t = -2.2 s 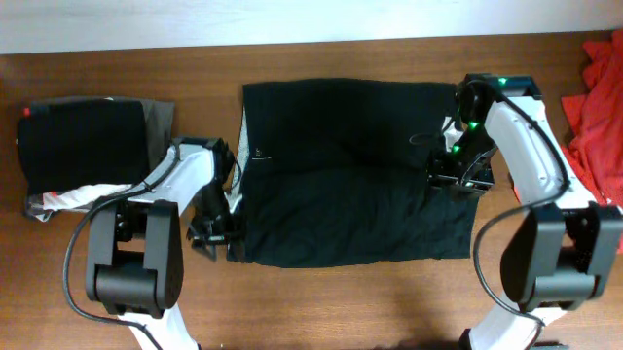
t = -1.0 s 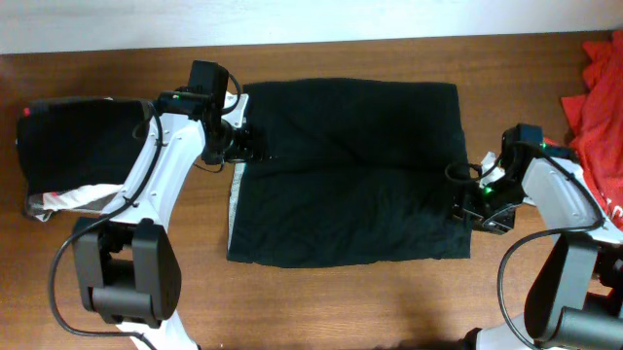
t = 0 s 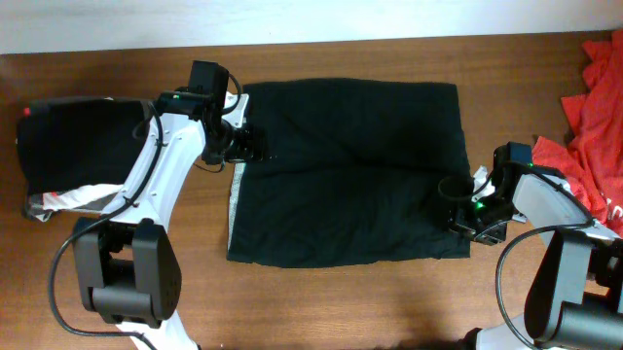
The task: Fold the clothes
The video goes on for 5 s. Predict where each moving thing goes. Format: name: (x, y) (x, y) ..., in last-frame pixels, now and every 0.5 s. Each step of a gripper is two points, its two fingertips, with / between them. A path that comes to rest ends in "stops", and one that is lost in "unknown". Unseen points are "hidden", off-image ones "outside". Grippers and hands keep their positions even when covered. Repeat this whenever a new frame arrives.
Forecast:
robot's left gripper: (236, 155)/(269, 153) (235, 155)/(268, 153) (235, 154)/(268, 152) (233, 164)/(267, 161) (246, 180)/(271, 178) (247, 186)/(273, 185) (263, 191)/(268, 190) (252, 184)/(258, 183) (239, 185)/(258, 184) (250, 192)/(265, 190) (262, 194)/(264, 193)
robot's right gripper: (445, 229)/(464, 236) (463, 249)/(463, 249) (470, 270)/(472, 271) (472, 223)/(499, 237) (479, 184)/(511, 199) stops

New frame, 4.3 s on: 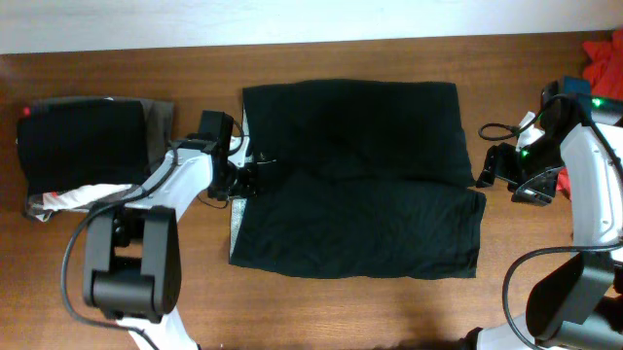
robot's left gripper: (245, 193)/(263, 191) (260, 193)/(266, 193) (258, 191)/(261, 191) (249, 191)/(251, 190) (244, 193)/(259, 191) (258, 194)/(264, 193) (259, 194)/(266, 193) (257, 197)/(266, 195) (261, 196)/(261, 196) (250, 194)/(250, 194) (243, 199)/(243, 199)

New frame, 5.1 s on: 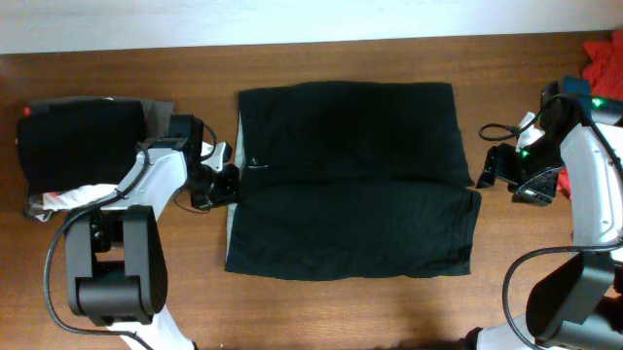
robot's left gripper: (240, 199)/(240, 199) (223, 202)/(237, 197) (242, 164)/(251, 163) (251, 187)/(259, 186) stops
robot's right gripper: (479, 185)/(512, 199) (479, 186)/(512, 198) (484, 196)/(491, 199) (490, 224)/(490, 224) (467, 221)/(467, 221) (467, 209)/(467, 209) (471, 187)/(472, 188) (482, 143)/(482, 143) (452, 167)/(452, 167) (454, 216)/(454, 216) (457, 216)/(457, 216)

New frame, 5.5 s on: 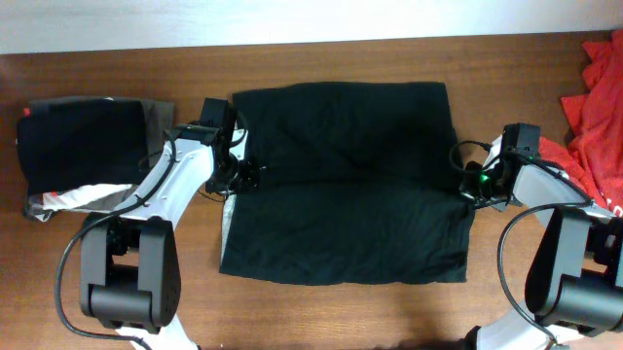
robot's left gripper: (246, 188)/(255, 187) (246, 189)/(255, 188) (232, 181)/(253, 178) (275, 175)/(283, 175) (275, 216)/(283, 216) (255, 229)/(263, 229) (246, 222)/(250, 222) (241, 202)/(249, 202) (225, 194)/(242, 194) (220, 193)/(247, 192) (218, 194)/(250, 190)
robot's right gripper: (465, 191)/(465, 192) (479, 149)/(503, 159) (488, 159)/(521, 173) (476, 195)/(477, 195) (453, 229)/(453, 229) (454, 240)/(454, 240) (466, 211)/(466, 211) (459, 220)/(459, 220) (465, 213)/(479, 220) (459, 252)/(488, 273) (436, 285)/(461, 309)

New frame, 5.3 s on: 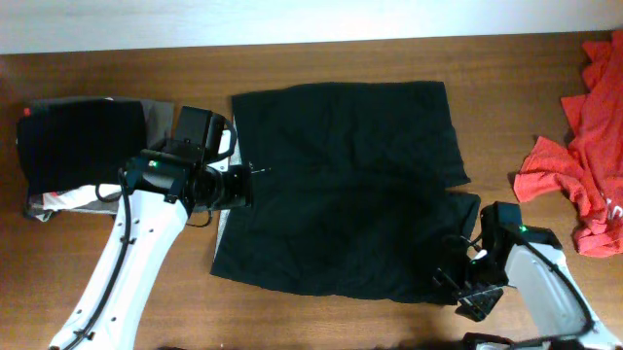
black shorts: (343, 193) (343, 193) (343, 193) (343, 193) (343, 193) (343, 193) (343, 193) (343, 193) (343, 193) (344, 187) (345, 180)
robot's left gripper: (218, 194)/(250, 190) (217, 201)/(249, 196) (216, 257)/(246, 240) (221, 279)/(242, 261) (221, 285)/(245, 262) (221, 286)/(238, 268) (222, 287)/(237, 272) (211, 285)/(230, 264) (221, 275)/(222, 274) (225, 265)/(225, 265) (213, 244)/(213, 244)
robot's right gripper: (432, 287)/(456, 311) (436, 292)/(442, 299) (438, 295)/(438, 295) (438, 295)/(438, 295) (438, 295)/(438, 295) (438, 295)/(438, 295) (438, 293)/(438, 293) (439, 293)/(439, 293) (439, 292)/(440, 293) (451, 276)/(451, 276) (475, 246)/(476, 247)

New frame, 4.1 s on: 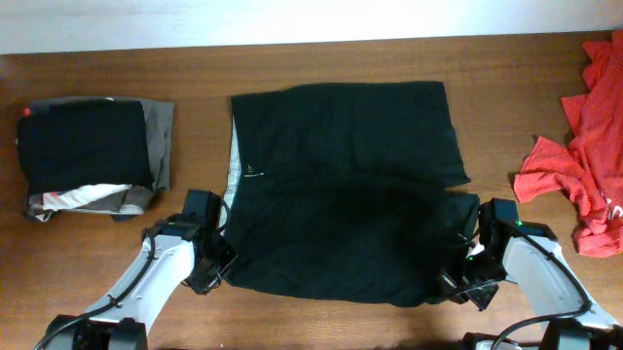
black shorts: (343, 193) (344, 186) (346, 179) (346, 171) (346, 163) (342, 160) (337, 161) stops
robot's left gripper: (223, 274)/(223, 274) (223, 263)/(223, 263) (210, 239)/(210, 239) (201, 181)/(201, 181) (211, 138)/(211, 138) (211, 137)/(211, 137) (216, 137)/(220, 135) (199, 118)/(232, 103) (232, 113)/(232, 113) (245, 125)/(245, 125) (247, 125)/(247, 125)
robot's right gripper: (440, 295)/(440, 295) (455, 271)/(455, 272) (481, 235)/(482, 235) (477, 156)/(477, 156) (459, 101)/(460, 101) (431, 99)/(431, 99) (415, 107)/(417, 108) (399, 74)/(435, 84) (419, 100)/(419, 100) (406, 99)/(407, 99) (393, 99)/(409, 102)

